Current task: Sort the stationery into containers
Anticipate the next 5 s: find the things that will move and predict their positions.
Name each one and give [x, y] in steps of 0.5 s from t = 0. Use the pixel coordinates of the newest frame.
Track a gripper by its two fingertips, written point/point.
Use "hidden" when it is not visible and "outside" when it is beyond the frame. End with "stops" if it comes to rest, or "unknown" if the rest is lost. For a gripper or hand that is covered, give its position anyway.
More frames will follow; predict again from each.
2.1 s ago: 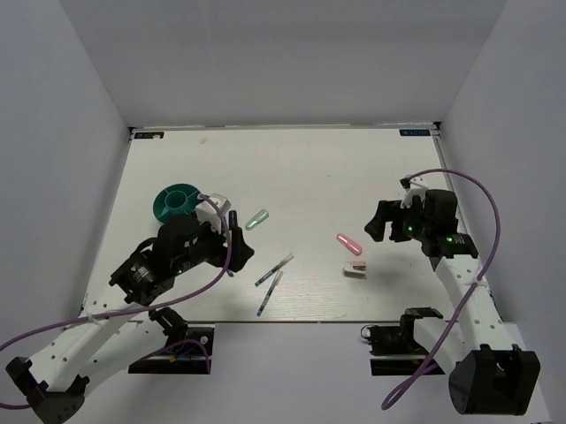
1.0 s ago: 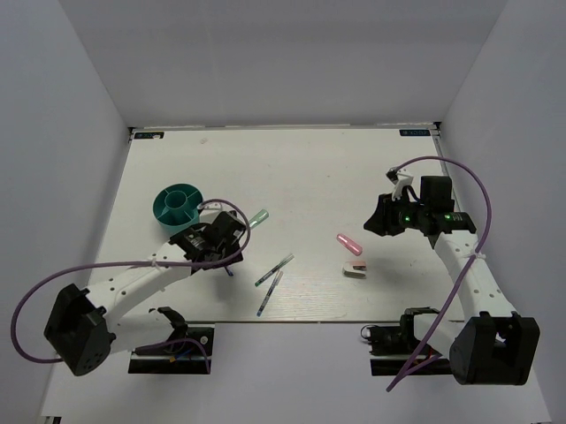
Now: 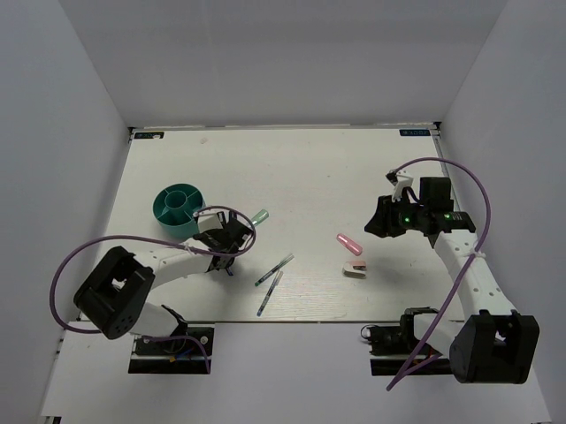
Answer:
purple pen: [219, 256] [221, 256] [228, 257] [233, 261] [159, 179] [150, 181] [133, 184] [141, 189] [144, 184] [147, 180] [149, 178]
robot's left gripper: [212, 255]/[225, 249] [214, 252]/[224, 247] [222, 251]/[222, 251] [224, 232]/[224, 232] [173, 187]/[173, 187] [153, 167]/[153, 167] [128, 175]/[128, 175] [135, 186]/[135, 186] [139, 174]/[139, 174] [143, 168]/[143, 168] [149, 174]/[149, 174]

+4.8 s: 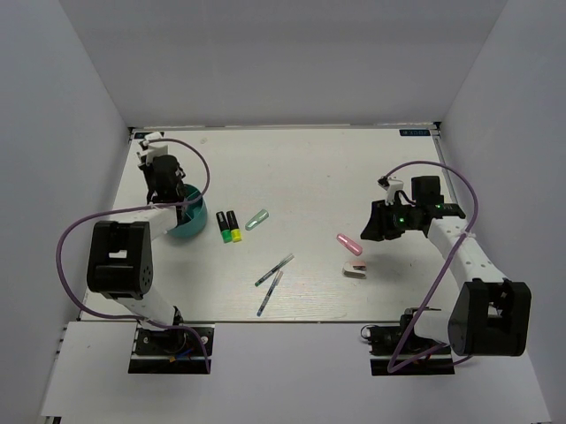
purple pen: [149, 178] hidden hidden hidden [166, 194] [166, 194] [166, 194] [166, 194] [166, 194] hidden hidden
green pen: [274, 269] [274, 269] [274, 269] [274, 269] [274, 269] [274, 269] [274, 269] [271, 269] [266, 268] hidden [178, 194]
robot's left gripper: [145, 167]/[145, 167] [153, 178]/[153, 178] [151, 183]/[158, 180] [147, 172]/[149, 171] [222, 196]/[235, 198] [279, 253]/[289, 263] [282, 252]/[292, 262] [285, 257]/[290, 263] [277, 254]/[279, 256] [194, 187]/[197, 187] [164, 192]/[166, 191]

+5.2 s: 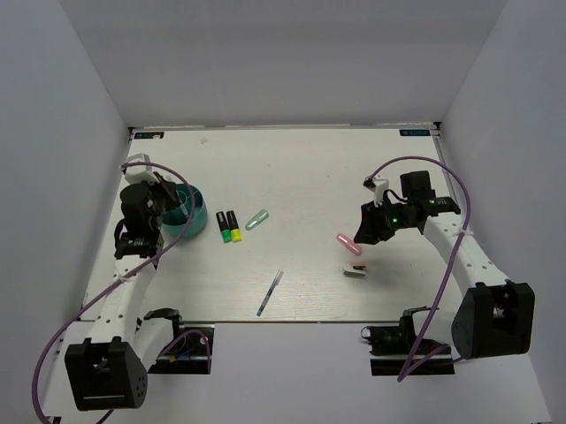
green pen: [178, 194] [180, 197] [181, 205] stops
blue pen: [270, 293] [270, 293] [270, 293] [270, 293] [270, 293] [270, 293] [270, 293] [270, 293] [268, 292] [258, 286] hidden
robot's left gripper: [170, 184]/[173, 183] [174, 184]/[177, 183] [171, 183]/[174, 183] [165, 193]/[180, 192] [184, 177]/[184, 177] [267, 261]/[277, 267] [268, 274]/[281, 282] [271, 273]/[284, 280] [273, 277]/[280, 281] [268, 274]/[271, 275] [180, 201]/[184, 200]

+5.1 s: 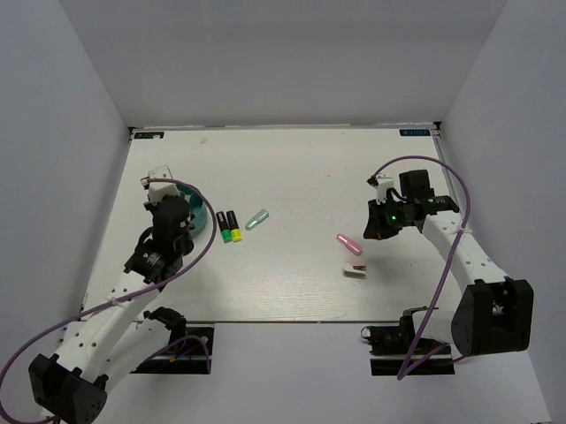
pink translucent tube: [349, 245] [349, 245] [349, 245] [349, 245] [349, 245] [349, 245] [349, 245] [325, 220] [279, 179] [217, 170] [200, 177]
robot's left gripper: [170, 198]/[173, 197] [153, 182]/[157, 180] [161, 188]/[164, 187] [155, 196]/[174, 190] [181, 180]/[182, 180] [205, 257]/[233, 264] [203, 260]/[231, 266] [200, 261]/[228, 267] [175, 247]/[206, 244] [149, 236]/[182, 227] [150, 241]/[182, 232]
robot's right gripper: [364, 236]/[364, 236] [364, 236]/[364, 236] [364, 236]/[364, 236] [362, 237]/[365, 236] [362, 237]/[364, 236] [346, 245]/[355, 236] [341, 246]/[348, 236] [342, 244]/[345, 240] [267, 176]/[269, 172] [208, 167]/[210, 164] [191, 167]/[192, 164]

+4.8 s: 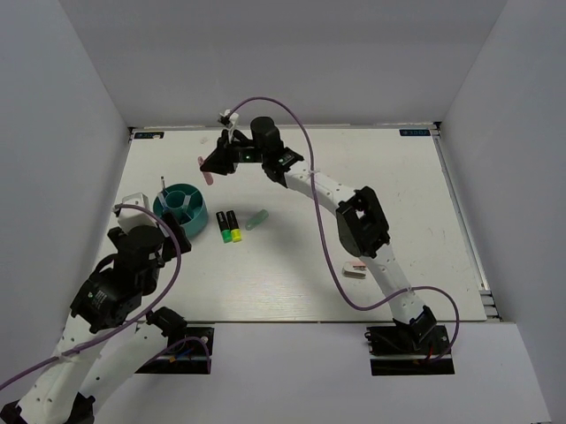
pink translucent tube: [205, 170] [195, 184] [190, 194] [193, 198] [195, 206] [196, 212] stops
green translucent tube: [256, 220] [256, 220] [256, 220] [256, 220] [256, 220] [256, 220] [256, 220] [256, 220] [256, 220] [261, 223] [267, 228]
robot's left gripper: [148, 238]/[181, 228] [148, 242]/[181, 232] [145, 245]/[178, 235] [145, 246]/[177, 236] [145, 247]/[177, 237] [162, 242]/[165, 242] [152, 248]/[185, 240] [154, 251]/[187, 244] [155, 253]/[188, 246] stops
robot's right gripper: [200, 167]/[202, 165] [185, 179]/[186, 176] [186, 191]/[187, 188] [187, 193]/[189, 191] [191, 200]/[195, 193] [217, 174]/[220, 168] [271, 232]/[261, 220] [265, 232]/[254, 221] [261, 230]/[252, 219] [262, 228]/[257, 222] [273, 239]/[264, 230]

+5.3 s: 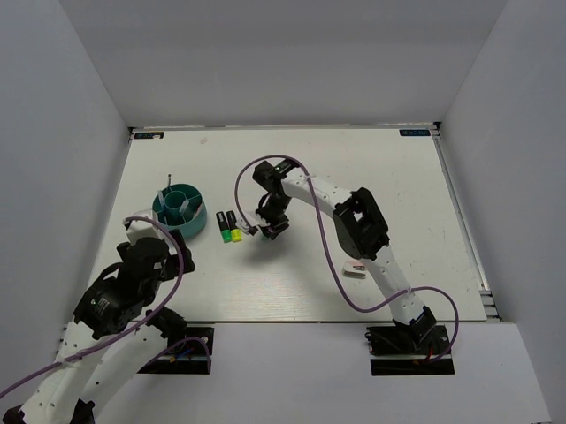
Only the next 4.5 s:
green translucent tube: [270, 231] [267, 233] [213, 192] [201, 182] [192, 175] [188, 188] [186, 195] [188, 201] [191, 209] [192, 211]
robot's left gripper: [156, 259]/[188, 251] [154, 262]/[186, 254] [149, 257]/[182, 249] [142, 253]/[175, 244] [145, 252]/[178, 244] [146, 253]/[179, 244] [146, 253]/[179, 245] [146, 253]/[179, 245] [147, 254]/[179, 246] [169, 245]/[181, 243]
robot's right gripper: [271, 241]/[264, 234] [267, 242]/[264, 238] [207, 194]/[207, 189] [185, 168]/[187, 164] [185, 168]/[187, 166] [181, 184]/[183, 182] [180, 190]/[183, 188] [183, 195]/[186, 193] [183, 197]/[188, 193] [193, 181]/[200, 173]

